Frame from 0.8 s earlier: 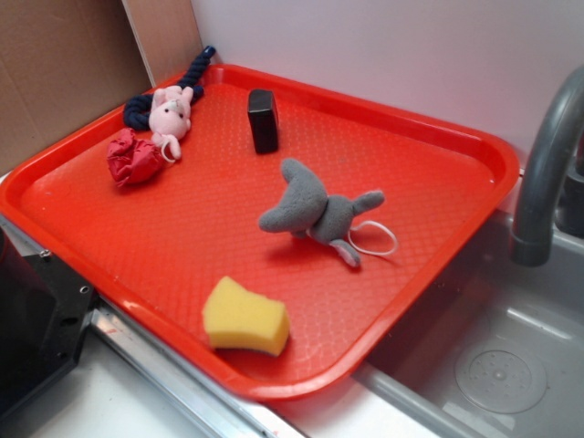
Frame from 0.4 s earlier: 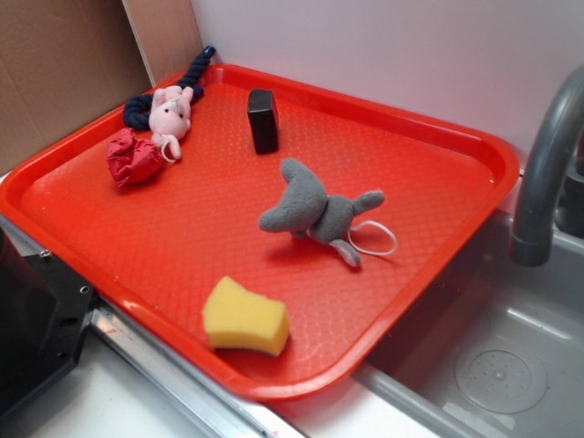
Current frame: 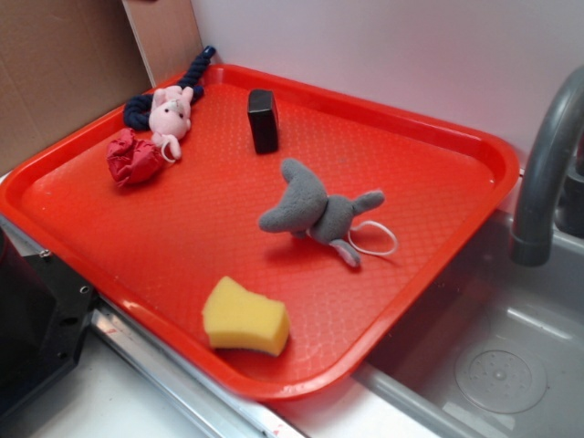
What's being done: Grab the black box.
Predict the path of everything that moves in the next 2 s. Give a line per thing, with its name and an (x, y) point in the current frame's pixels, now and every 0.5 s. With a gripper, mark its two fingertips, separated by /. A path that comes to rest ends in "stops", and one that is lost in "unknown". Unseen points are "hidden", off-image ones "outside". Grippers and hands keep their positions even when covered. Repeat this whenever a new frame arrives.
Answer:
robot's right gripper: outside (202, 33)/(270, 24) (242, 99)/(299, 92) (255, 139)/(312, 138) (246, 137)/(283, 137)

